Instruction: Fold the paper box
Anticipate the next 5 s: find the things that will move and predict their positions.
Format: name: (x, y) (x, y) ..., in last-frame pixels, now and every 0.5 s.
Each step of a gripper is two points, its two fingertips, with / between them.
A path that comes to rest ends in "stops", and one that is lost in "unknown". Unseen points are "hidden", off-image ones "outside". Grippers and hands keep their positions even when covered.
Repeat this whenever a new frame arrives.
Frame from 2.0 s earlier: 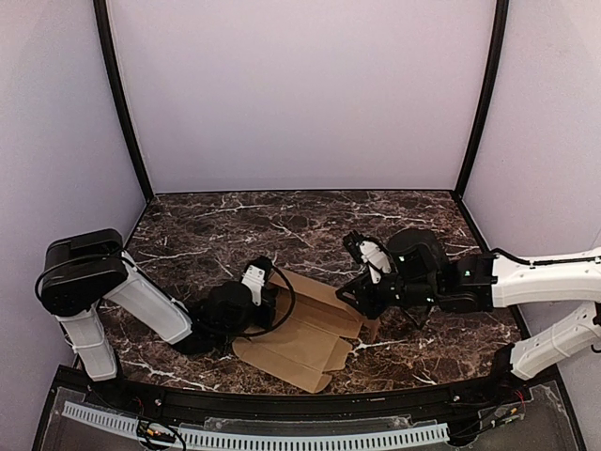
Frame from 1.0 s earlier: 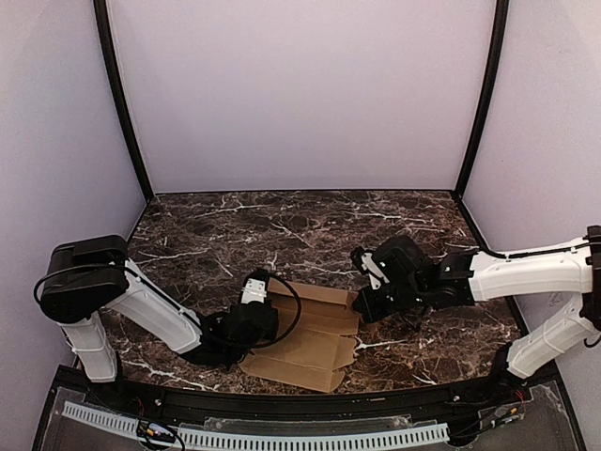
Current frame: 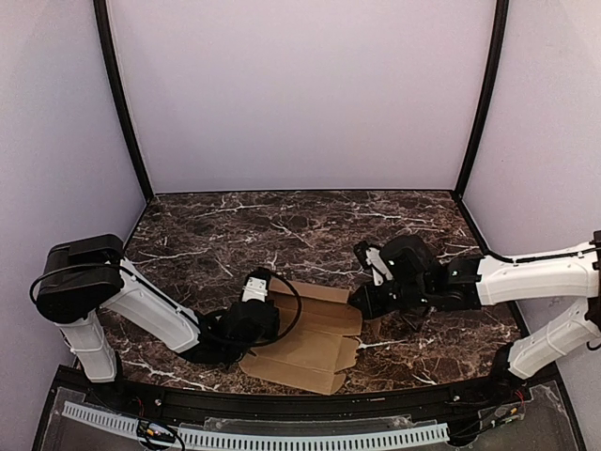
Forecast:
brown cardboard box: (305, 335) (316, 338) (322, 349) (326, 356) (326, 356) (327, 357) (328, 357) (326, 356) (322, 356) (300, 351) (281, 352)
robot's left gripper: (270, 301)/(273, 302) (288, 296)/(290, 297) (306, 309)/(308, 311) (309, 313)/(311, 314) (308, 313)/(313, 318) (312, 309)/(318, 315) (316, 309)/(317, 311) (311, 309)/(312, 311) (315, 301)/(316, 303) (304, 288)/(304, 291) (302, 292)/(302, 294)
robot's right gripper: (351, 300)/(351, 300) (361, 284)/(362, 284) (328, 285)/(329, 285) (311, 297)/(311, 297) (305, 301)/(305, 301) (304, 303)/(304, 303) (304, 305)/(304, 305) (325, 277)/(325, 276) (345, 300)/(345, 299) (345, 294)/(345, 294) (326, 294)/(326, 293)

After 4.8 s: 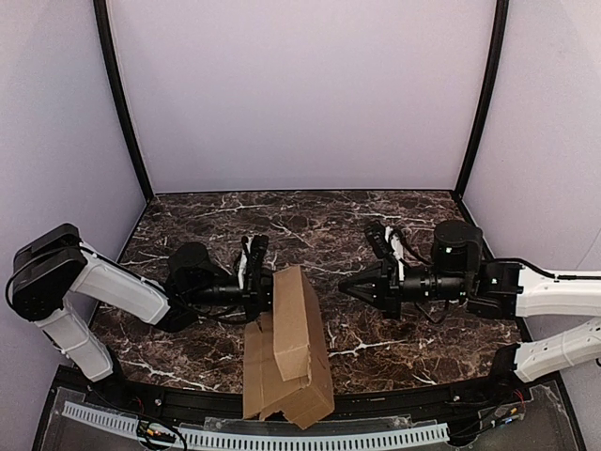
brown cardboard box: (287, 349) (274, 355) (264, 353) (257, 352) (250, 351) (242, 350) (260, 354) (282, 346) (296, 329) (294, 315) (289, 302)
robot's left gripper: (302, 288)/(302, 290) (304, 302)/(303, 304) (302, 306)/(301, 308) (300, 304)/(300, 305) (297, 305)/(296, 306) (291, 305)/(290, 307) (295, 299)/(294, 301) (295, 288)/(295, 290) (276, 282)/(278, 283) (246, 274)/(248, 275) (247, 274)/(249, 274)
robot's right gripper: (339, 288)/(339, 288) (316, 297)/(316, 297) (302, 305)/(302, 305) (302, 301)/(302, 301) (299, 303)/(299, 302) (289, 305)/(289, 304) (304, 298)/(304, 297) (350, 277)/(351, 277) (367, 270)/(369, 268) (376, 275)/(376, 274) (368, 296)/(368, 296)

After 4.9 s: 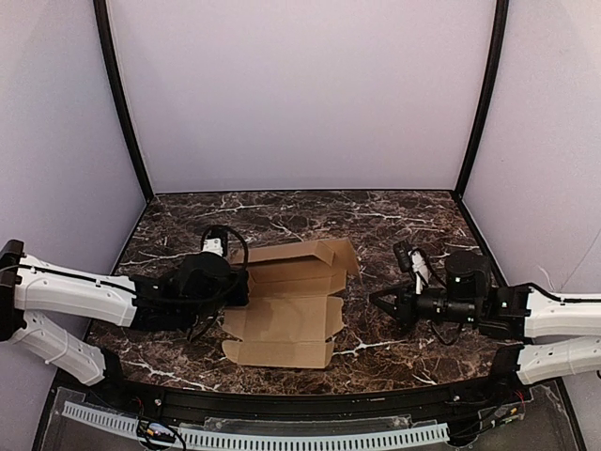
brown cardboard box: (288, 303) (294, 302) (292, 298) (291, 299) (289, 299) (282, 298) (280, 320) (278, 323) (273, 321) (271, 316) (270, 308)
robot's left gripper: (244, 274)/(247, 274) (256, 283)/(258, 283) (257, 281)/(258, 281) (256, 282)/(258, 281) (253, 279)/(254, 279) (245, 273)/(247, 272) (246, 282)/(248, 282) (246, 282)/(248, 282) (241, 283)/(243, 283) (237, 283)/(239, 283) (232, 283)/(235, 283)
robot's right gripper: (371, 297)/(371, 297) (359, 282)/(359, 282) (338, 276)/(338, 276) (324, 276)/(324, 276) (331, 276)/(332, 275) (373, 286)/(375, 278) (367, 286)/(368, 268) (352, 295)/(350, 281) (335, 296)/(335, 286) (316, 290)/(320, 280) (300, 280)/(308, 271)

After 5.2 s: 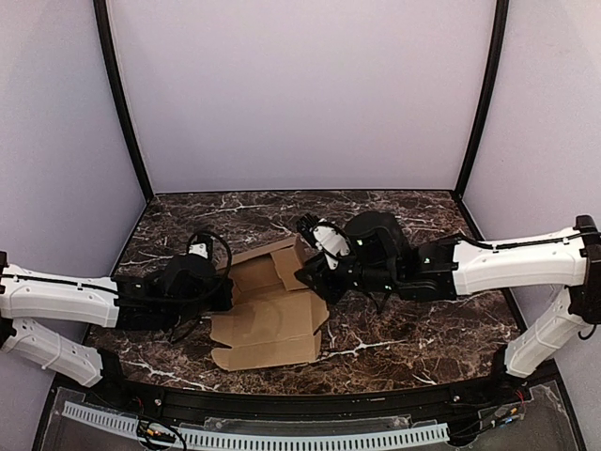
brown cardboard box: (269, 305) (270, 302) (275, 303) (281, 304) (287, 305) (292, 313) (295, 328) (292, 335) (292, 337) (293, 340) (293, 341)
robot's left gripper: (230, 284)/(233, 284) (228, 284)/(230, 284) (227, 287)/(229, 286) (229, 292)/(238, 291) (229, 294)/(250, 293) (225, 283)/(246, 285) (235, 266)/(251, 271) (274, 271)/(278, 273) (279, 273)/(281, 274) (284, 282)/(285, 283) (286, 284)/(287, 284)
robot's right gripper: (295, 276)/(305, 266) (290, 268)/(300, 260) (295, 260)/(298, 257) (296, 256)/(297, 255) (299, 258)/(300, 257) (310, 268)/(311, 267) (304, 279)/(305, 278) (297, 289)/(297, 288) (296, 291)/(297, 290) (290, 294)/(294, 287) (286, 294)/(290, 287)

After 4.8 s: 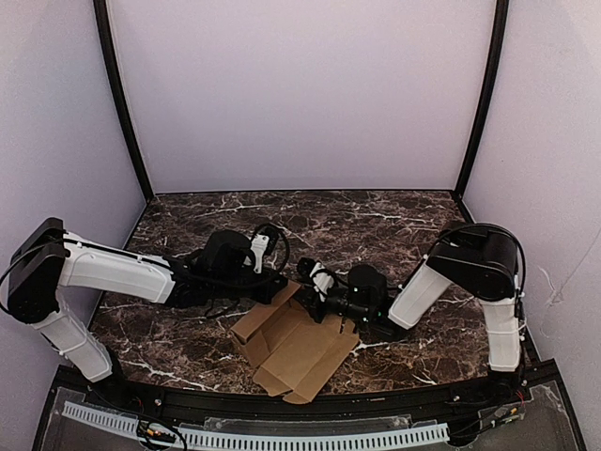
robot's left gripper: (285, 283)/(287, 283) (286, 284)/(287, 284) (297, 287)/(298, 287) (297, 286)/(297, 287) (295, 286)/(297, 286) (294, 286)/(296, 287) (294, 286)/(295, 287) (291, 286)/(300, 288) (256, 283)/(271, 286) (218, 311)/(233, 313) (215, 345)/(229, 347)
robot's right gripper: (286, 291)/(290, 284) (286, 296)/(290, 289) (293, 300)/(298, 292) (296, 296)/(299, 293) (296, 295)/(297, 294) (294, 299)/(298, 294) (298, 297)/(299, 296) (297, 297)/(297, 297) (293, 298)/(301, 288) (301, 306)/(311, 290) (307, 296)/(315, 283)

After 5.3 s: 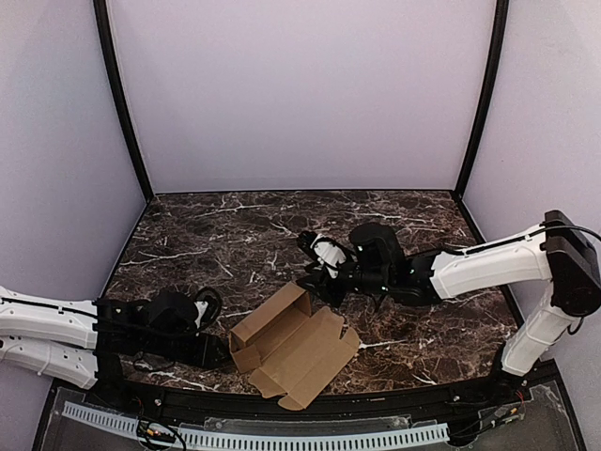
brown cardboard box: (293, 345) (298, 344) (307, 340) (313, 336) (315, 334) (316, 332) (315, 334) (313, 333) (314, 332) stops
robot's left gripper: (217, 354)/(231, 356) (230, 361)/(244, 362) (240, 354)/(254, 356) (245, 342)/(261, 344) (245, 339)/(260, 341) (247, 331)/(262, 333) (249, 321)/(264, 323) (255, 303)/(270, 307) (256, 296)/(271, 302) (248, 309)/(263, 316) (254, 311)/(270, 321)
robot's right gripper: (298, 283)/(305, 271) (297, 286)/(304, 277) (296, 290)/(301, 283) (304, 285)/(314, 273) (314, 278)/(324, 269) (314, 285)/(324, 279) (328, 289)/(337, 285) (339, 299)/(350, 297) (343, 298)/(356, 297) (345, 295)/(360, 294) (345, 293)/(361, 292)

